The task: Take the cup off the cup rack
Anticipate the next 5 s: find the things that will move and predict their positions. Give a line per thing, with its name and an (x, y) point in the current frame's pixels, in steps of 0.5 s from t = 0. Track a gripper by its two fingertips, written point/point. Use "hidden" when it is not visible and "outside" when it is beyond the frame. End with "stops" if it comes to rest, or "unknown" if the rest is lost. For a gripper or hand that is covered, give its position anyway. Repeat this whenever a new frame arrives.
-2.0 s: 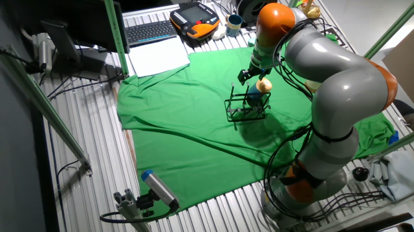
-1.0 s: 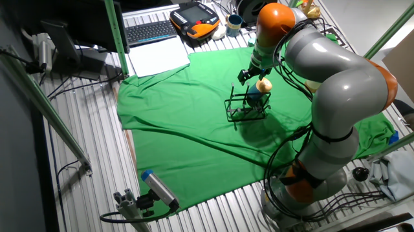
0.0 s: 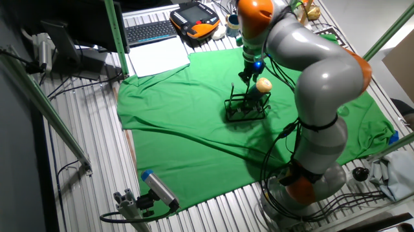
gripper: (247, 84)/(253, 81) (250, 83)/(250, 83) (250, 83)/(250, 83) (250, 83)/(250, 83) (250, 83)/(250, 83) (250, 83)/(250, 83) (250, 82)/(250, 82) (250, 82)/(250, 82) (251, 81)/(253, 80) (255, 78)/(264, 74) (258, 78)/(270, 73)

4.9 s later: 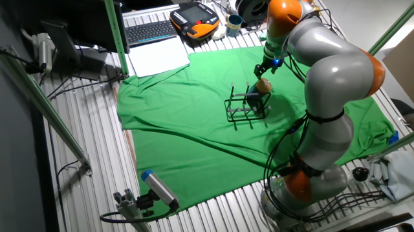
blue and tan cup: (259, 90) (259, 90) (259, 90) (260, 90) (261, 90) (261, 90) (260, 90) (260, 90) (260, 88) (260, 85) (261, 81)
gripper: (258, 78)/(270, 73) (257, 77)/(271, 72) (257, 79)/(271, 74) (258, 83)/(271, 78) (257, 85)/(271, 80) (257, 85)/(271, 81) (256, 87)/(270, 82) (257, 87)/(269, 82) (256, 85)/(269, 80) (256, 82)/(269, 78) (257, 77)/(270, 73)

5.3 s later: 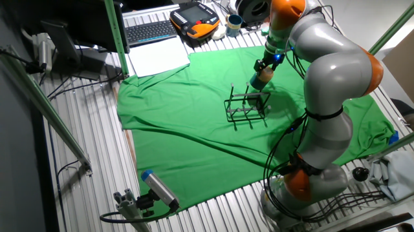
blue and tan cup: (262, 79) (262, 81) (261, 89) (259, 90) (260, 90) (261, 90) (261, 91) (261, 91) (260, 90) (260, 86) (262, 79)
gripper: (258, 74)/(271, 70) (260, 70)/(270, 67) (261, 69)/(269, 66) (257, 75)/(271, 71) (257, 81)/(271, 76) (258, 84)/(271, 80) (259, 85)/(272, 82) (257, 87)/(271, 84) (256, 87)/(269, 85) (256, 84)/(269, 81) (257, 76)/(271, 73)

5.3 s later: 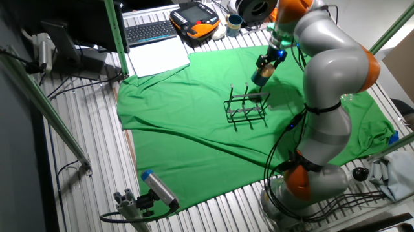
blue and tan cup: (263, 75) (263, 72) (263, 72) (263, 71) (263, 68) (263, 67) (261, 68) (257, 70) (255, 72) (251, 76) (247, 80)
gripper: (259, 71)/(272, 68) (258, 68)/(272, 64) (258, 67)/(271, 63) (257, 66)/(270, 62) (258, 64)/(271, 60) (258, 62)/(272, 59) (256, 63)/(269, 60) (253, 65)/(266, 62) (250, 67)/(264, 64) (246, 72)/(260, 68) (242, 77)/(255, 73)

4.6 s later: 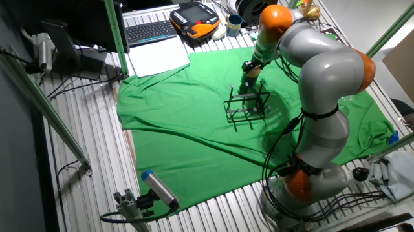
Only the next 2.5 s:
blue and tan cup: (250, 77) (247, 80) stops

